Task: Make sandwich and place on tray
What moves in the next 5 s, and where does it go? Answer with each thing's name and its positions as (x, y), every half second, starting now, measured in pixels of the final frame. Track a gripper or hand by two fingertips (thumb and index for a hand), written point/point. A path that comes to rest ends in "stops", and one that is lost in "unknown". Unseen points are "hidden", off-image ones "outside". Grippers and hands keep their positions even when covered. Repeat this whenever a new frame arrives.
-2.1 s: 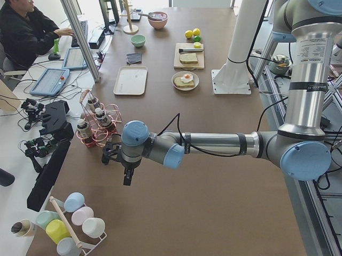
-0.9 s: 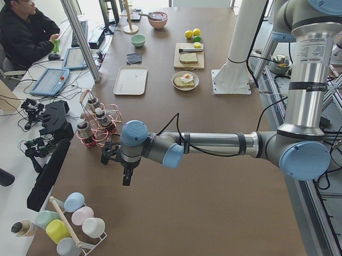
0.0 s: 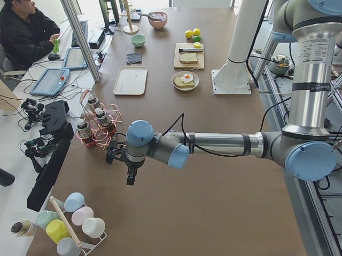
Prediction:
robot's left gripper: (132, 181)/(136, 162) (138, 181)/(141, 162) (142, 181)/(145, 162) (142, 180)/(145, 161) (142, 179)/(146, 160) (143, 178)/(146, 159) (143, 177)/(146, 159) (142, 173)/(146, 154) (146, 143)/(148, 127) (147, 115)/(149, 100) (150, 101)/(150, 88)
robot's right gripper: outside outside (165, 0)/outside (165, 0)/outside outside outside outside outside (160, 4)/(160, 0) (159, 10)/(158, 7) (160, 19)/(159, 17)

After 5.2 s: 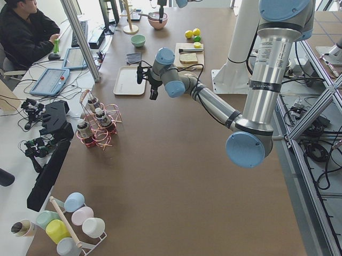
plain bread slice: (188, 58) (188, 58) (188, 58) (188, 58) (188, 58) (188, 58) (188, 59) (188, 58) (188, 57) (186, 61) (185, 67)
robot's right gripper: (161, 25)/(161, 23) (171, 38)/(171, 36) (180, 49)/(179, 46) (184, 53)/(184, 51) (187, 56)/(186, 53) (188, 57)/(187, 55) (188, 57)/(187, 55) (187, 56)/(187, 56) (187, 53)/(187, 53) (182, 57)/(182, 57) (183, 62)/(183, 62)

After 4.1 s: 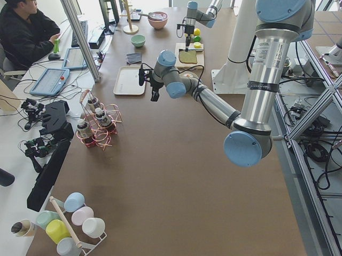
plain bread slice: (188, 57) (186, 63) (185, 69) (185, 73) (186, 76) stops
robot's left gripper: (152, 101)/(152, 88) (152, 102)/(151, 89) (151, 103)/(151, 90) (151, 104)/(150, 91) (151, 104)/(150, 91) (150, 105)/(150, 92) (150, 106)/(150, 93) (150, 106)/(150, 93) (151, 104)/(151, 91) (160, 97)/(158, 84) (168, 96)/(166, 83)
robot's right gripper: (186, 53)/(186, 53) (182, 58)/(182, 58) (183, 64)/(183, 64) (184, 68)/(184, 68) (186, 72)/(186, 72) (185, 73)/(185, 73) (185, 74)/(185, 74) (182, 72)/(182, 72) (177, 66)/(177, 67) (167, 55)/(169, 56) (164, 50)/(166, 51)

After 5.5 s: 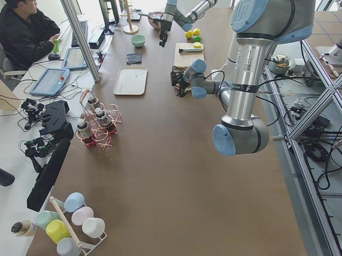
plain bread slice: (186, 78) (186, 78) (186, 78) (186, 78) (186, 78) (185, 78) (184, 77) (180, 75) (176, 74) (166, 73) (149, 73)
round white plate: (185, 81) (185, 81) (185, 81) (185, 81) (185, 81) (184, 80) (183, 80) (180, 78) (175, 76) (166, 75) (150, 75)
bread slice with fried egg: (184, 81) (184, 81) (184, 81) (184, 81) (184, 81) (184, 81) (183, 80) (179, 78) (175, 77) (165, 76) (148, 76)
person's hand: (56, 36)/(59, 35) (56, 36)/(59, 35) (56, 36)/(59, 35) (56, 36)/(59, 35) (56, 36)/(59, 35) (56, 36)/(59, 35) (56, 36)/(59, 35) (56, 36)/(59, 35) (56, 36)/(59, 35) (53, 33)/(56, 31) (48, 25)/(49, 22)
robot's left gripper: (177, 96)/(176, 85) (185, 96)/(184, 85) (187, 95)/(186, 85) (186, 95)/(185, 88) (186, 93)/(185, 88) (185, 93)/(185, 89) (185, 91)/(184, 90) (184, 89)/(184, 89) (178, 85)/(178, 85) (164, 85)/(164, 85) (148, 83)/(148, 82)

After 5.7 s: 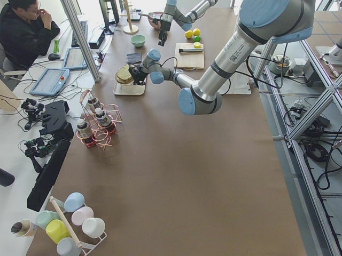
robot's left gripper: (134, 85)/(134, 85) (137, 88)/(136, 87) (138, 90)/(135, 84) (137, 91)/(132, 80) (140, 97)/(137, 86) (142, 112)/(141, 99) (138, 138)/(141, 122) (139, 160)/(143, 142) (149, 181)/(151, 161) (148, 189)/(151, 169) (144, 186)/(148, 167)
robot's right gripper: (160, 47)/(163, 47) (160, 47)/(162, 48) (159, 47)/(162, 48) (157, 45)/(160, 46) (154, 37)/(158, 37) (153, 25)/(155, 22) (158, 6)/outside outside (169, 0)/outside stops

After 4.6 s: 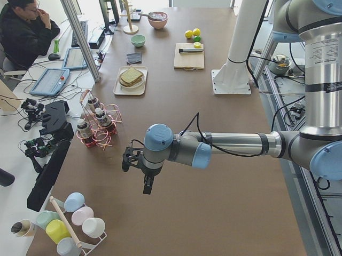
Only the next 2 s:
person's hand: (39, 13)/(37, 9) (39, 13)/(37, 9) (39, 13)/(37, 10) (51, 20)/(51, 18) (64, 28)/(68, 28)
robot's left gripper: (147, 190)/(150, 170) (144, 185)/(148, 166) (144, 182)/(148, 164) (146, 180)/(149, 162) (145, 179)/(149, 160)

